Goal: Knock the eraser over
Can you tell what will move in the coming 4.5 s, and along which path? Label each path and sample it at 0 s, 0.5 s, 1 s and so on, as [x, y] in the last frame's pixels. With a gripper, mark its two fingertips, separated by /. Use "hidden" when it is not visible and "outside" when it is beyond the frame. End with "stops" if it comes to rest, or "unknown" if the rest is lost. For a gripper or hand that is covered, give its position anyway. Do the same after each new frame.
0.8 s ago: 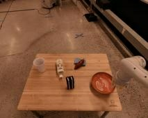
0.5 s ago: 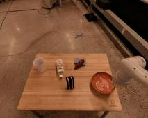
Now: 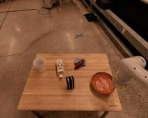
robot's right gripper: [117, 90]/[107, 85] [117, 90]/[107, 85] [117, 90]/[107, 85] [111, 92]/[102, 88] [99, 93]/[89, 91] [87, 89]/[77, 88] [80, 89]/[71, 88] [74, 88]/[65, 87] [71, 82]/[62, 82] [71, 75]/[62, 75]

